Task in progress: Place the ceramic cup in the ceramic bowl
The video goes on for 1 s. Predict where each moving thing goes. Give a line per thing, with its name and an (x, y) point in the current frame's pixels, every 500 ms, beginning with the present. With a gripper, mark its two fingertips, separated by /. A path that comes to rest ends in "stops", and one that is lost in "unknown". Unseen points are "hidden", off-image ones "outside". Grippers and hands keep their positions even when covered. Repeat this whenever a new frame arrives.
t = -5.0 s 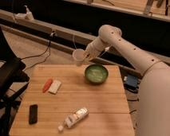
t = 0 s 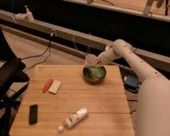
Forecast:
green ceramic bowl: (95, 74) (91, 72) (91, 71)
robot's right gripper: (93, 63)/(96, 68) (95, 64)/(96, 65) (96, 62)/(98, 64)

